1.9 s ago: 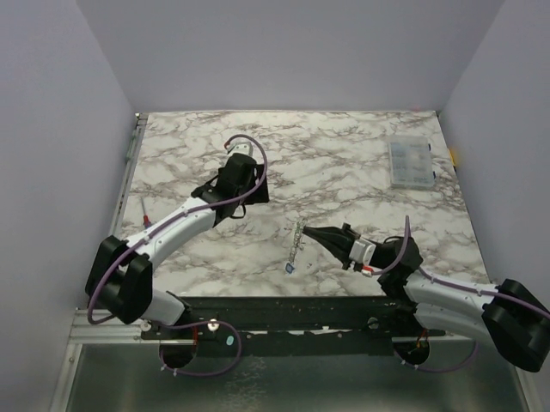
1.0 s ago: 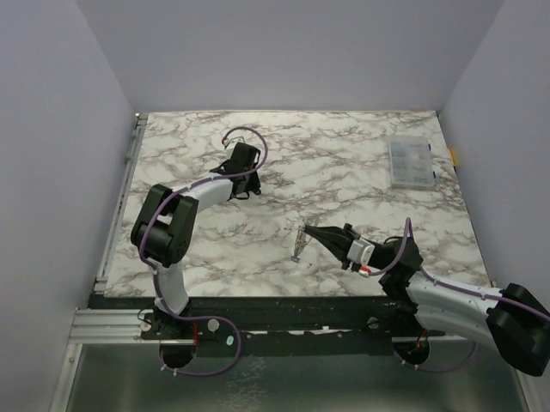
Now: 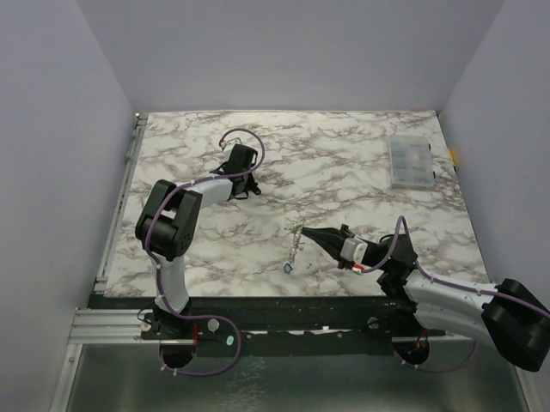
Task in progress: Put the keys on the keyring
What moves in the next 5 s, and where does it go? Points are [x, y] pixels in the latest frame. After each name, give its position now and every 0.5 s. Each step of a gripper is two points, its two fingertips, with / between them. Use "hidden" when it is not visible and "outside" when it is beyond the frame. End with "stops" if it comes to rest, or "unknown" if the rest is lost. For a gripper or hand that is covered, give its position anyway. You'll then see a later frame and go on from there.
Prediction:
metal keyring with blue tag: [295, 246] [296, 245] [297, 243] [298, 244] [296, 242] [296, 232] [291, 234] [286, 238] [284, 244] [284, 250] [283, 253]
key with dark green head: [257, 191] [257, 191] [257, 191] [257, 191] [253, 185] [242, 182] [247, 189] [255, 196] [269, 208] [277, 219] [278, 228]
robot's left gripper: [244, 184]/[249, 182] [245, 184]/[250, 182] [248, 182]/[249, 182] [247, 183]/[247, 183] [248, 176]/[248, 176] [238, 174]/[238, 174] [237, 181]/[237, 181] [250, 190]/[250, 190] [272, 203]/[272, 203] [278, 215]/[278, 215] [279, 224]/[279, 224]
robot's right gripper: [302, 229]/[302, 229] [302, 229]/[302, 229] [301, 230]/[301, 229] [301, 230]/[301, 230] [301, 225]/[301, 225] [303, 214]/[303, 214] [297, 215]/[297, 214] [288, 225]/[288, 225] [288, 230]/[288, 230] [286, 234]/[286, 233] [285, 237]/[285, 237]

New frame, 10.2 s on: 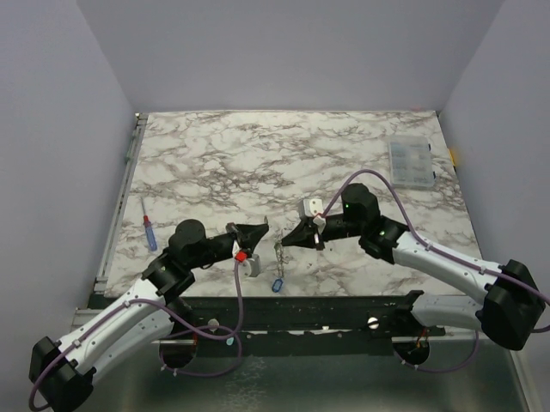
metal keyring with blue tag: [279, 264] [281, 267] [284, 264] [281, 259] [281, 259] [280, 259] [282, 260] [282, 260] [283, 259] [284, 258] [284, 251]
key with dark green head: [266, 225] [268, 227] [278, 237] [274, 246] [276, 243] [275, 242] [275, 241] [275, 241] [276, 244] [276, 245] [275, 238]
robot's left gripper: [269, 227]/[269, 228] [269, 230]/[269, 230] [276, 242]/[276, 242] stops
robot's right gripper: [282, 242]/[282, 242] [281, 248]/[281, 248] [284, 245]/[284, 245] [283, 244]/[283, 243] [282, 243]/[282, 243] [281, 244]/[281, 244] [282, 243]/[282, 243] [282, 241]/[282, 241] [283, 238]/[283, 238] [283, 236]/[283, 235] [282, 229]/[282, 229]

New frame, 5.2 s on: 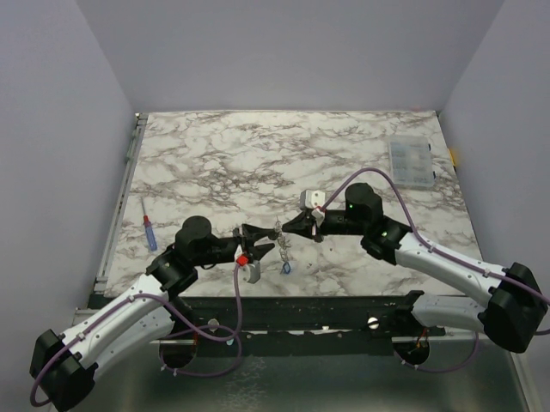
metal keyring with blue tag: [284, 247] [283, 240] [287, 239] [287, 238] [287, 236] [285, 237] [285, 237] [281, 237] [281, 236] [280, 240] [280, 244]
key with dark green head: [274, 233] [278, 227] [280, 226] [280, 223] [281, 222] [280, 224] [279, 224] [276, 225] [272, 226] stops
robot's left gripper: [275, 232]/[275, 244] [270, 216]/[274, 230] [270, 207]/[277, 221] [280, 217]/[284, 227] [282, 215]/[284, 223] [283, 216]/[285, 223] [284, 219]/[284, 219] [280, 219]/[280, 219] [277, 221]/[277, 221] stops
robot's right gripper: [283, 227]/[283, 227] [285, 221]/[285, 220] [290, 218]/[290, 218] [290, 215]/[290, 215] [289, 214]/[289, 214] [288, 216]/[288, 216] [287, 217]/[287, 217] [286, 225]/[288, 214] [281, 226]/[282, 215] [278, 231]/[278, 221] [277, 230]/[277, 224]

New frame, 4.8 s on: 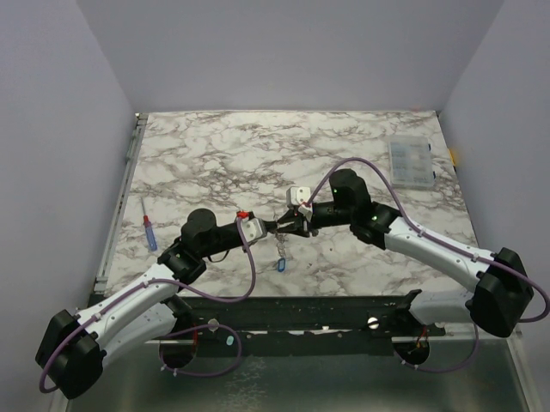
robot's right gripper: [278, 231]/[277, 223] [277, 227]/[277, 227] [278, 226]/[278, 226] [282, 223]/[282, 223] [280, 224]/[280, 224] [280, 225]/[280, 225] [280, 226]/[280, 225] [281, 231]/[281, 226] [280, 225]/[280, 209] [279, 230]/[279, 216] [277, 229]/[277, 218]

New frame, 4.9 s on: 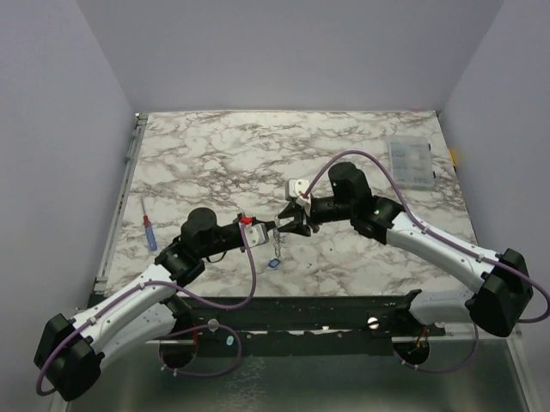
robot's right gripper: [278, 230]/[278, 218] [276, 229]/[276, 222] [275, 227]/[274, 224] [274, 226]/[274, 225] [278, 228]/[278, 228] [280, 223]/[280, 223] [279, 224]/[279, 224] [279, 225]/[279, 225] [277, 219]/[277, 219] [279, 218]/[279, 217] [282, 223]/[282, 222]

